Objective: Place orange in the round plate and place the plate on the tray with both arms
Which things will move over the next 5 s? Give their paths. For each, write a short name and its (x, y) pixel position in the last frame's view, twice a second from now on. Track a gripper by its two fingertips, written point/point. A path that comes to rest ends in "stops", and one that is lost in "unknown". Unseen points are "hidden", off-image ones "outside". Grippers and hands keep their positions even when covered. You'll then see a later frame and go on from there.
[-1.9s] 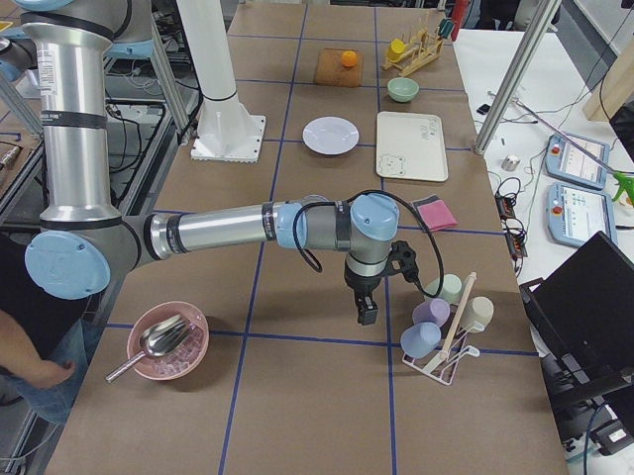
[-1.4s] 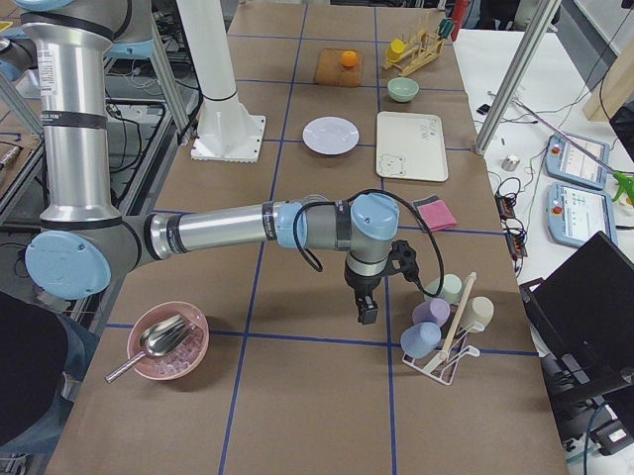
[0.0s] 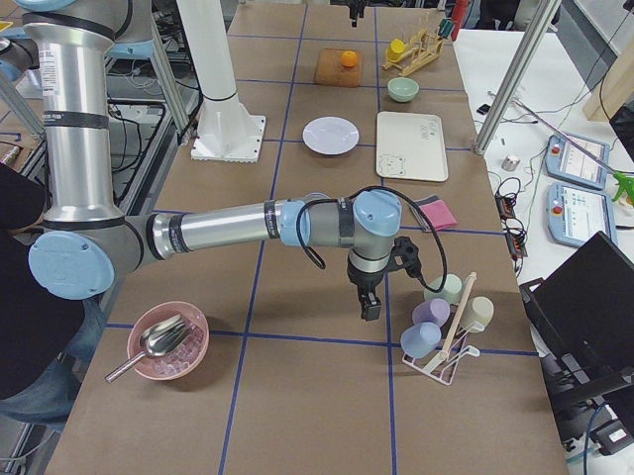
orange: (349, 59) (349, 59) (349, 59) (349, 59) (350, 59) (355, 59) (360, 58) (352, 90) (344, 116) (336, 133) (337, 135)
robot's left gripper: (361, 20)/(354, 29) (358, 40)/(352, 49) (356, 48)/(350, 58) (354, 53)/(348, 62) (352, 55)/(346, 64) (352, 57)/(346, 64) (360, 58)/(356, 66) (355, 89)/(354, 99) (341, 119)/(341, 129) (337, 130)/(335, 142) (340, 122)/(338, 136)
robot's right gripper: (355, 283)/(365, 316) (354, 283)/(365, 316) (354, 284)/(364, 317) (354, 285)/(364, 318) (354, 285)/(364, 318) (354, 285)/(364, 318) (354, 282)/(364, 315) (360, 271)/(369, 303) (365, 262)/(374, 293) (364, 259)/(374, 290) (364, 256)/(374, 287)

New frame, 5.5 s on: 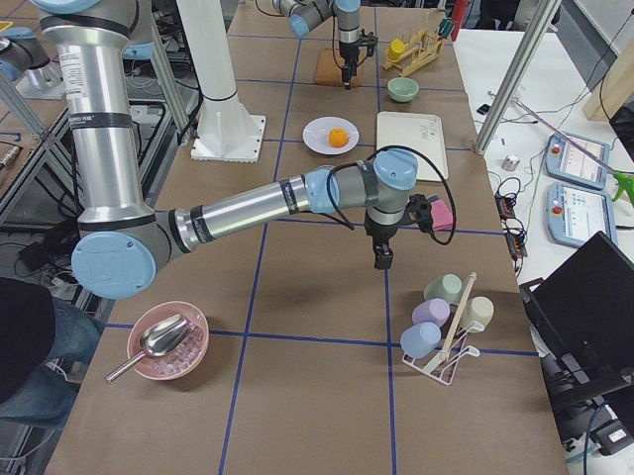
orange: (338, 138) hidden hidden hidden (338, 138) (338, 138) (338, 138) (340, 136) (345, 133) (357, 129) (374, 124)
round white plate: (331, 136) (331, 136) (331, 136) (331, 136) (331, 136) (331, 136) (331, 136) (333, 134) (338, 131) (350, 127) (367, 122)
robot's left gripper: (354, 78)/(349, 90) (377, 23)/(367, 35) outside/(364, 5) outside outside stops
robot's right gripper: (371, 235)/(378, 265) (381, 191)/(380, 219) (377, 151)/(369, 177) (359, 123)/(350, 147) (340, 118)/(329, 140) (323, 135)/(313, 152) (321, 143)/(312, 157) (323, 140)/(316, 152) (326, 142)/(323, 147) (337, 131)/(336, 132) (343, 118)/(343, 119)

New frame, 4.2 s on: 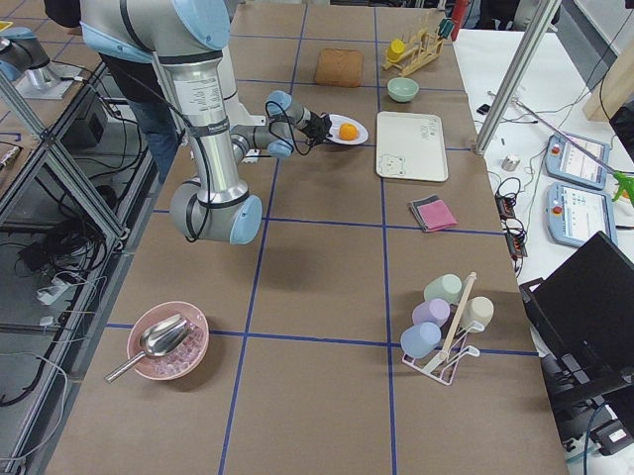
orange: (348, 132) (365, 127) (382, 121) (398, 120) (411, 129) (419, 135) stops
round white plate: (341, 130) (358, 125) (375, 120) (391, 119) (404, 128) (412, 134) stops
robot's right gripper: (331, 136)/(329, 140) (339, 125)/(339, 126) (352, 118)/(352, 119) (387, 125)/(387, 126) (401, 134)/(401, 136) (393, 125)/(384, 141) (384, 126)/(378, 145) (391, 148)/(392, 169) (394, 198)/(404, 221) (374, 256)/(390, 282) (351, 291)/(364, 322)

